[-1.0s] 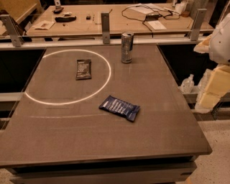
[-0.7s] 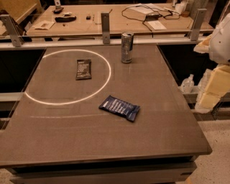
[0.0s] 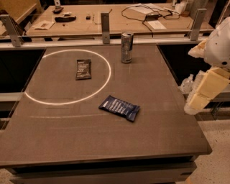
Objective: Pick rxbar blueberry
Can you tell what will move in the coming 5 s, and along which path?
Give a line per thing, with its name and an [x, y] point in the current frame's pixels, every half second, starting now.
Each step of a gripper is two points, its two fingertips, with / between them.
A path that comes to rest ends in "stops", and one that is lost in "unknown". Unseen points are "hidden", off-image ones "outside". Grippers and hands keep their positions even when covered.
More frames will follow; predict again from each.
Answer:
robot gripper with cream fingers: [189, 111]/[189, 53] [171, 117]/[182, 61] [155, 127]/[169, 70] [141, 134]/[156, 76] [135, 133]/[152, 78] [130, 133]/[150, 80] [122, 136]/[144, 84] [114, 140]/[138, 87] [106, 144]/[131, 92] [102, 139]/[125, 89] [101, 133]/[123, 86]

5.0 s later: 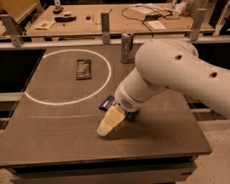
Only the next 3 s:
blue RXBAR blueberry bar: [120, 108] [120, 108] [119, 108] [120, 106] [121, 103] [118, 90] [112, 78]
robot gripper with cream fingers: [101, 133]/[123, 86] [107, 125]/[123, 93] [111, 116]/[119, 101] [112, 112]/[119, 99] [114, 107]/[118, 97] [111, 93]/[114, 84] [106, 79]/[109, 72]

